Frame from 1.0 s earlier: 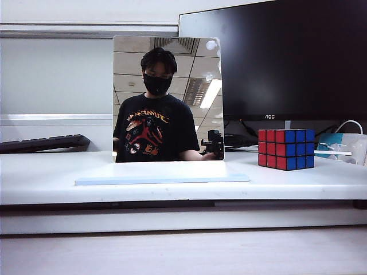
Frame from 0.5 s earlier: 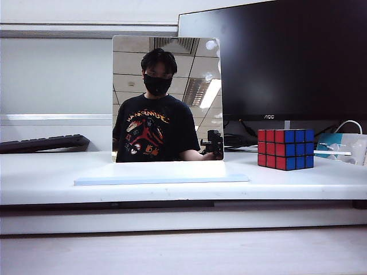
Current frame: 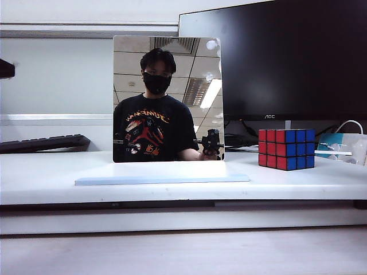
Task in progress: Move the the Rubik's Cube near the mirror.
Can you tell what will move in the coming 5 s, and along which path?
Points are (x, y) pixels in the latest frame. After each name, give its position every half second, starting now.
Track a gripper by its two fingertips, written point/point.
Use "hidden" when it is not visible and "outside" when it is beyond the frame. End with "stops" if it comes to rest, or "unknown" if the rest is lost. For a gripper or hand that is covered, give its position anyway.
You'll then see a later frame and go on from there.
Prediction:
Rubik's Cube: (286, 150) (286, 150) (286, 150) (286, 150) (287, 150) (250, 148) (190, 114) (172, 139) (169, 148) (168, 151) (168, 152)
robot's left gripper: (13, 69)/(13, 69) (14, 69)/(14, 69) (14, 70)/(14, 69) (14, 70)/(14, 69) (14, 70)/(14, 70) (14, 70)/(14, 69) (14, 70)/(14, 70) (14, 70)/(14, 70) (14, 70)/(14, 70) (14, 70)/(14, 70) outside
robot's right gripper: outside outside (296, 75)/(335, 83) (273, 135)/(312, 133) (259, 143)/(297, 144) (223, 143)/(250, 147) (164, 113)/(199, 114) (156, 140)/(190, 142) (154, 141)/(193, 145) (154, 78)/(197, 83) (351, 8)/(352, 8)

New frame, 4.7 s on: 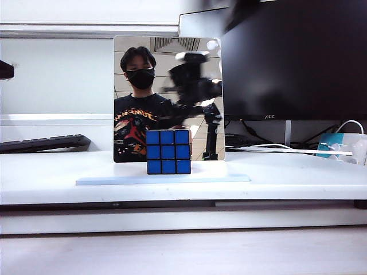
robot's left gripper: (14, 70)/(14, 70) outside outside stops
robot's right gripper: (218, 30)/(225, 30) outside outside outside outside outside outside outside outside outside outside

